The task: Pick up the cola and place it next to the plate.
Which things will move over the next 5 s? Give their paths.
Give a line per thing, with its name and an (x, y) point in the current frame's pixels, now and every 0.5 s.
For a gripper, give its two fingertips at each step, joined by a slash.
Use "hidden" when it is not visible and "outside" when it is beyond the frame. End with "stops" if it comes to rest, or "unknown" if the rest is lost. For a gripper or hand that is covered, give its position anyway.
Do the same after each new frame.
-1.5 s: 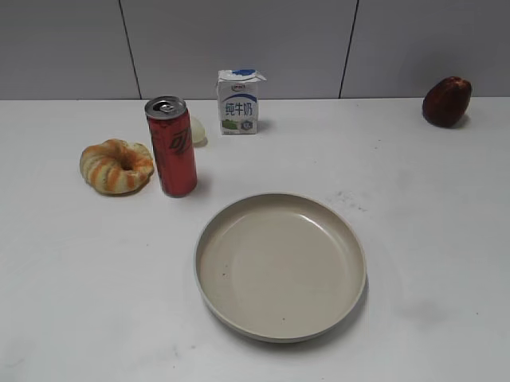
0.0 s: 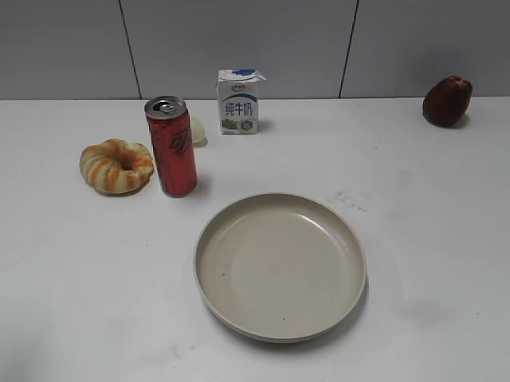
red cola can: (171, 146) (171, 146) (171, 146) (171, 146) (171, 146) (171, 146) (171, 146) (173, 146) (169, 136) (146, 94) (134, 117)
robot's left gripper: outside outside/(10, 100) (114, 87)/(155, 100) (144, 95)/(182, 107) (148, 101)/(185, 112) (149, 103)/(186, 114) (150, 103)/(186, 114) (154, 119)/(189, 131) (160, 125)/(190, 135) (129, 67)/(163, 81) (62, 78)/(103, 92)

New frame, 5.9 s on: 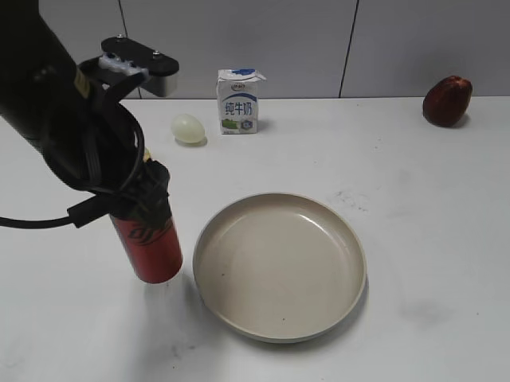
red cola can: (145, 228) (152, 233) (158, 238) stops
robot's left gripper: (128, 192)/(160, 221) (137, 196)/(168, 224) (144, 211)/(174, 238) (150, 211)/(180, 237) (131, 214)/(168, 246) (97, 110)/(140, 135) outside outside outside outside outside

